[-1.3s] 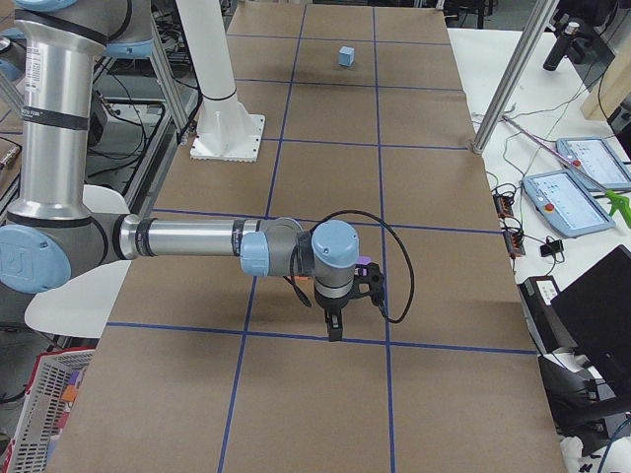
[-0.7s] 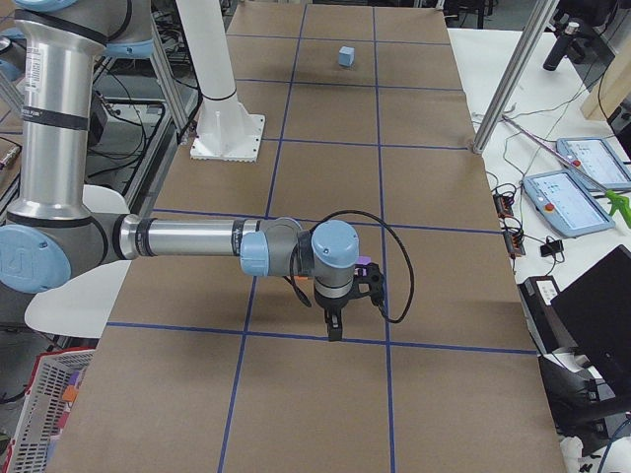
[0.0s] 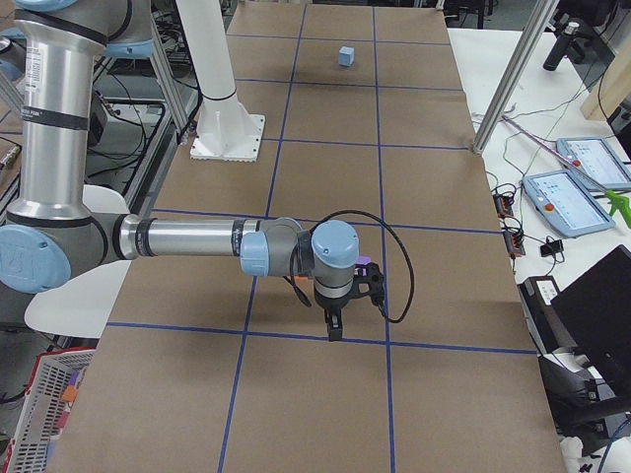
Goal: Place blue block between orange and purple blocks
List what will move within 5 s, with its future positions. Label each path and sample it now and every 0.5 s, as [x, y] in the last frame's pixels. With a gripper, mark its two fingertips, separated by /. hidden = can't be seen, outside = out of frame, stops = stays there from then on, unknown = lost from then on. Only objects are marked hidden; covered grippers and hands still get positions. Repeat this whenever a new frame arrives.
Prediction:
light blue block: [346, 56] [346, 56] [346, 56] [346, 56] [346, 56] [348, 56] [353, 66] [355, 86] [352, 107] [348, 128] [346, 138]
robot's left gripper: outside [363, 5]/[353, 10] [354, 34]/[346, 40] [349, 48]/[342, 55] [345, 54]/[339, 63] [344, 59]/[340, 65] [351, 64]/[347, 70] [349, 94]/[347, 100] [340, 127]/[340, 136] [342, 138]/[342, 147] [349, 127]/[348, 141]

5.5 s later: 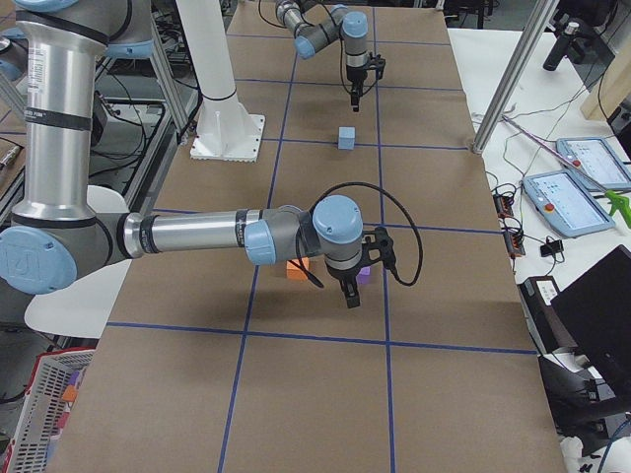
light blue block: [346, 138] [346, 138] [346, 138] [346, 138] [346, 138] [346, 138] [346, 138] [346, 138] [347, 138] [357, 157] [367, 177]
robot's left gripper: [358, 99]/[355, 113] [363, 76]/[361, 89] [369, 49]/[364, 62] [368, 5]/[363, 15] outside outside outside stops
robot's right gripper: [342, 266]/[351, 299] [353, 216]/[362, 249] [369, 156]/[379, 184] [359, 125]/[365, 148] [344, 119]/[347, 136] [340, 122]/[342, 137] [343, 127]/[346, 142] [345, 130]/[347, 144] [345, 136]/[347, 146] [352, 133]/[354, 143] [365, 159]/[368, 172]

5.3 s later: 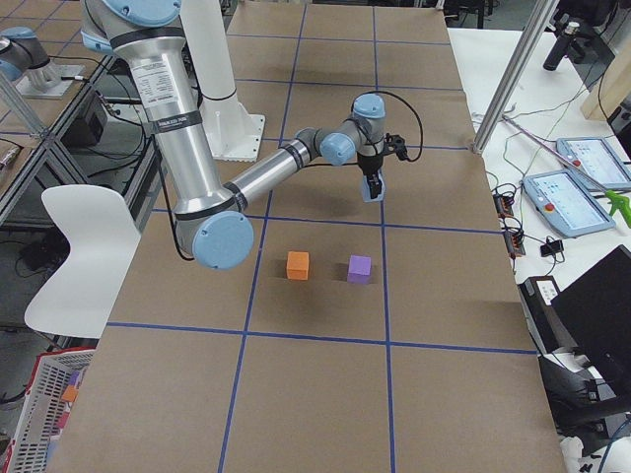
light blue block: [373, 188] [360, 212] [348, 236] [338, 252] [332, 258] [329, 263] stops
robot's right gripper: [368, 187]/[373, 199] [353, 236]/[358, 252] [344, 244]/[345, 261] [336, 245]/[337, 262] [330, 251]/[331, 267] [327, 259]/[328, 274] [327, 260]/[328, 276] [327, 260]/[328, 276] [327, 252]/[329, 276] [337, 243]/[337, 269] [340, 264]/[343, 292]

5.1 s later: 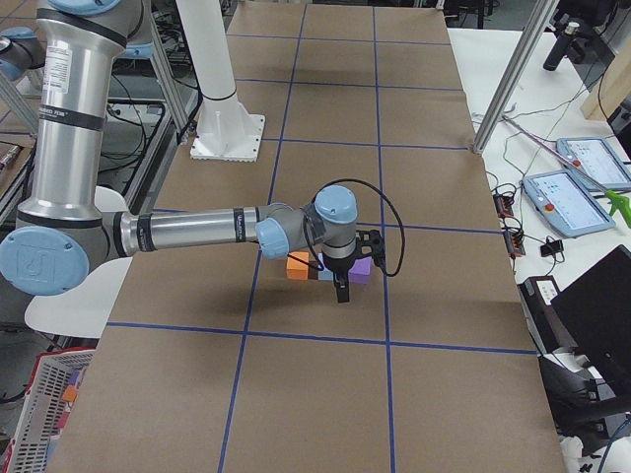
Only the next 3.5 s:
robot's right gripper: [338, 271]/[342, 301] [323, 297]/[327, 331] [320, 301]/[322, 335] stops

